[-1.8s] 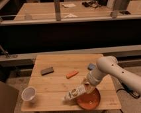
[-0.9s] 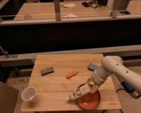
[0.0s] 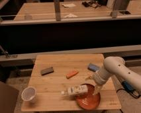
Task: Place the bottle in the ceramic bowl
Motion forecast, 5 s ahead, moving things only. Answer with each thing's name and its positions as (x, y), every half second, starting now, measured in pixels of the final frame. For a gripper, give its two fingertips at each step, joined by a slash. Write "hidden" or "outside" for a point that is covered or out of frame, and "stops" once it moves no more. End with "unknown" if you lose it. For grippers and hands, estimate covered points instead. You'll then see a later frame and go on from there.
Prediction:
white labeled plastic bottle: (76, 90) (69, 85) (65, 82) (64, 80) stops
orange carrot: (72, 75) (71, 73) (71, 71) (70, 69) (70, 67) (70, 66) stops
robot's right gripper: (94, 93)/(86, 81) (91, 89)/(89, 85) (89, 90)/(87, 86) (87, 89)/(85, 86) (86, 88)/(84, 86) (87, 89)/(82, 83) (88, 89)/(81, 81) (87, 87)/(82, 82) (85, 88)/(78, 79) (84, 86)/(78, 80) (85, 86)/(76, 77)

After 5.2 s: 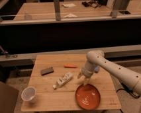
white labeled plastic bottle: (64, 80) (64, 80) (64, 80) (64, 81) (63, 86) (63, 91) (60, 96) (60, 95) stops
robot's right gripper: (84, 85)/(77, 78) (81, 85)/(71, 75) (82, 85)/(73, 76) (79, 84)/(68, 74) (79, 85)/(69, 75) (76, 86)/(66, 77) (75, 87)/(65, 77) (73, 90)/(62, 80) (73, 91)/(62, 82) (71, 93)/(60, 84) (70, 95)/(59, 85)

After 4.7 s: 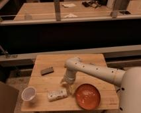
white labeled plastic bottle: (59, 95) (59, 95) (59, 95) (59, 95) (59, 95) (59, 95) (59, 94) (59, 93) (62, 93) (65, 93) (69, 93)
robot's right gripper: (71, 94)/(60, 84) (70, 95)/(59, 86) (69, 97)/(58, 87) (70, 98)/(58, 88) (69, 98)/(59, 89) (65, 95)/(62, 92) (65, 93)/(64, 92) (66, 92)/(65, 91) (69, 90)/(68, 90) (73, 90)/(72, 89) (77, 90)/(76, 89)

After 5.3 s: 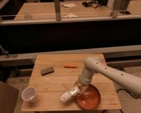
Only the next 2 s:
white labeled plastic bottle: (71, 93) (74, 94) (75, 93) (77, 93) (78, 93)
robot's right gripper: (78, 91)/(78, 90) (81, 92)/(80, 91) (82, 92)/(81, 91) (84, 91)/(83, 91) (85, 92)/(83, 90)

